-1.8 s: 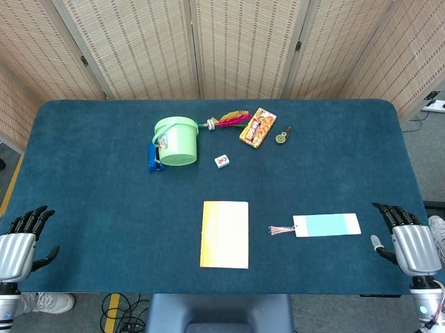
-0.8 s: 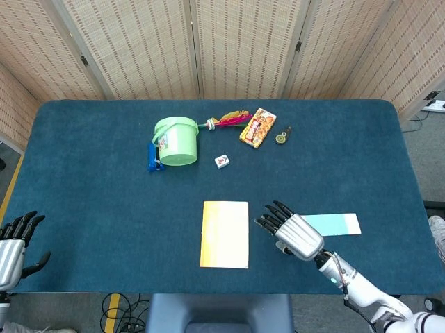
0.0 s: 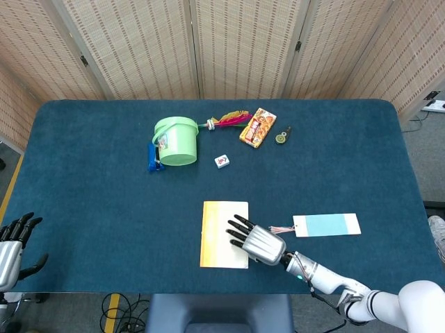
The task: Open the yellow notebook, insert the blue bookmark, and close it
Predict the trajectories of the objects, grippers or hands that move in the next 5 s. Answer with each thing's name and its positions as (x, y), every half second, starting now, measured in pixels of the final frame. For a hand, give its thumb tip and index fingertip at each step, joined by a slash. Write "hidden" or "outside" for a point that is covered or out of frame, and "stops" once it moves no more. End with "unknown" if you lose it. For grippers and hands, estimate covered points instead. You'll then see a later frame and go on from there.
yellow notebook: (225, 234) (224, 234) (221, 233) (217, 230) (213, 227) (211, 223) (210, 222) (217, 221) (239, 223) (245, 225) (236, 230)
left robot hand: (48, 255)/(42, 219) (47, 255)/(41, 220) (45, 256)/(40, 220) (43, 257)/(37, 221) (41, 257)/(36, 221) (41, 257)/(34, 221) (40, 256)/(33, 221) (41, 256)/(34, 220) (45, 256)/(38, 220) (49, 262)/(42, 225) (45, 267)/(39, 230)
right robot hand: (249, 255)/(230, 241) (248, 256)/(229, 243) (243, 256)/(226, 244) (236, 254)/(221, 243) (231, 251)/(216, 241) (226, 249)/(212, 239) (223, 246)/(211, 237) (231, 242)/(221, 233) (256, 239)/(247, 230) (245, 244)/(234, 239) (211, 254)/(198, 253)

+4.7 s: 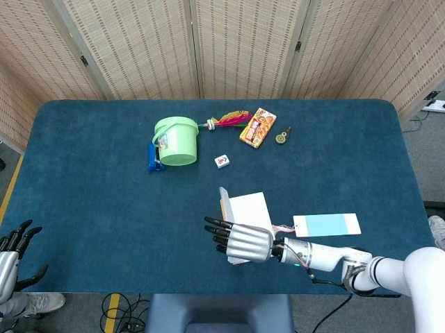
yellow notebook: (247, 227) (229, 232) (225, 232) (225, 232) (225, 232) (225, 232) (226, 233) (227, 234) stops
left robot hand: (47, 265)/(42, 228) (44, 268)/(38, 232) (42, 268)/(36, 231) (46, 265)/(41, 229) (55, 264)/(51, 227) (53, 265)/(50, 228) (51, 266)/(47, 229) (51, 266)/(47, 230) (54, 266)/(49, 229) (57, 264)/(54, 228) (60, 264)/(57, 228)
right robot hand: (229, 250)/(217, 248) (198, 257)/(185, 257) (178, 253)/(155, 246) (210, 225)/(187, 212) (261, 214)/(238, 189) (256, 213)/(233, 188) (258, 214)/(234, 189) (263, 217)/(240, 192) (280, 221)/(257, 191) (318, 234)/(298, 195) (327, 238)/(314, 211)

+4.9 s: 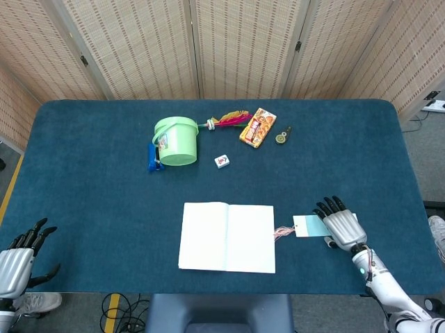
blue bookmark with pink tassel: (325, 225) (325, 225) (325, 225) (325, 226) (322, 224) (293, 235) (268, 256) (263, 254) (252, 244) (243, 239) (240, 236)
left robot hand: (60, 264)/(57, 228) (60, 264)/(58, 228) (60, 266)/(57, 229) (59, 265)/(56, 229) (60, 264)/(56, 229) (57, 265)/(53, 229) (53, 265)/(48, 229) stops
right robot hand: (325, 238)/(313, 211) (332, 237)/(321, 210) (331, 237)/(321, 212) (330, 236)/(319, 212) (328, 234)/(318, 210) (293, 239)/(282, 226) (266, 254)/(255, 250) (261, 253)/(249, 250) (251, 244)/(239, 244) (243, 240)/(231, 241) (239, 237)/(227, 238)

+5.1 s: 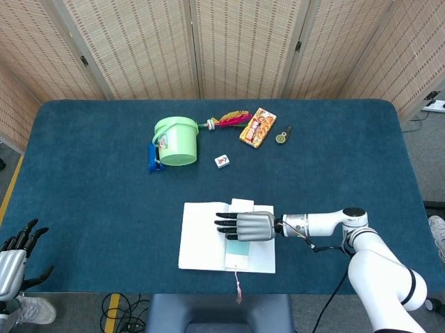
left robot hand: (53, 266)/(49, 229) (53, 266)/(49, 229) (53, 266)/(49, 229) (54, 264)/(50, 227) (73, 252)/(74, 216) (108, 248)/(118, 223) (138, 268)/(154, 246) (163, 275)/(181, 256) (175, 272)/(191, 253) (181, 270)/(196, 251) (184, 269)/(200, 250)
right robot hand: (238, 237)/(226, 237) (237, 238)/(221, 238) (238, 234)/(219, 232) (247, 225)/(225, 216) (295, 219)/(270, 193) (329, 227)/(315, 194) (349, 230)/(341, 194) (350, 230)/(343, 193) (354, 230)/(347, 193) (355, 230)/(350, 192) (358, 230)/(353, 192)

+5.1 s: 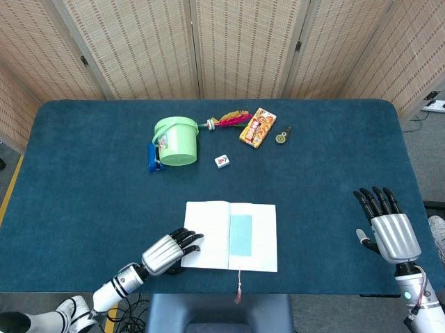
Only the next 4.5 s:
yellow notebook: (229, 236) (232, 234) (234, 232) (235, 232) (232, 233) (231, 236) (237, 239) (241, 241) stops
blue bookmark with pink tassel: (241, 237) (243, 236) (245, 234) (245, 234) (241, 235) (235, 238) (233, 240) stops
left robot hand: (184, 269)/(200, 250) (186, 264)/(197, 248) (188, 260)/(195, 250) (190, 257)/(194, 252) (187, 254)/(189, 251) (187, 255)/(191, 251) (204, 266)/(212, 261) (224, 275)/(236, 270) (235, 277)/(268, 257) (185, 239)/(202, 203)
right robot hand: (358, 230)/(354, 192) (358, 230)/(354, 191) (357, 230)/(353, 191) (359, 229)/(354, 191) (358, 229)/(353, 191) (358, 229)/(354, 190) (361, 230)/(358, 191) (365, 231)/(363, 192) (369, 231)/(369, 192) (374, 229)/(371, 192)

